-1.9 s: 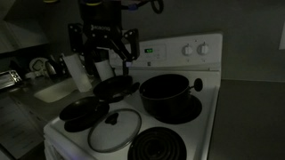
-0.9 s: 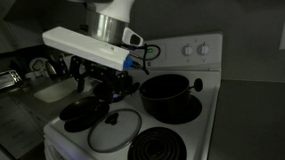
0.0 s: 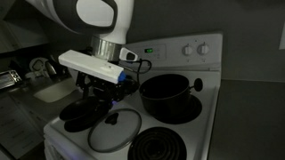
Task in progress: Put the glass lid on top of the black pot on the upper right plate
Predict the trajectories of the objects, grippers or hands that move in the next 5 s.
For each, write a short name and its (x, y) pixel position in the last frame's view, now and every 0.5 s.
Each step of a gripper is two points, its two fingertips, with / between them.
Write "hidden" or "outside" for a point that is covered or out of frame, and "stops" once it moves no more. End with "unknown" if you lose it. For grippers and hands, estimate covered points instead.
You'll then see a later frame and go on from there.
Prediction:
glass lid with black knob: (115, 130) (115, 130) (115, 130) (115, 130) (115, 130) (115, 130) (115, 130) (115, 130) (114, 130) (110, 129) (103, 125)
gripper: (110, 108)/(87, 100) (115, 107)/(97, 102) (121, 111)/(108, 107) (121, 112)/(108, 107) (121, 116)/(110, 110) (121, 121)/(111, 112) (117, 126)/(106, 118) (117, 126)/(108, 121) (114, 124)/(109, 122) (110, 122)/(105, 119) (102, 120)/(96, 118)

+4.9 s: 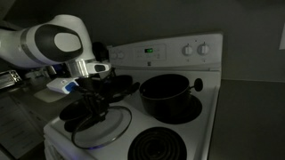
glass lid with black knob: (102, 127) (106, 114) (110, 102) (122, 90) (136, 86) (141, 88) (148, 88) (156, 85) (162, 84) (164, 84) (164, 84)
gripper: (103, 120)/(97, 117) (98, 111)/(93, 109) (104, 94)/(98, 94) (121, 80)/(114, 80) (141, 76)/(134, 77) (141, 79)/(133, 80) (148, 79)/(140, 79) (160, 79)/(151, 78) (164, 76)/(156, 77) (165, 79)/(158, 79) (166, 79)/(159, 79)

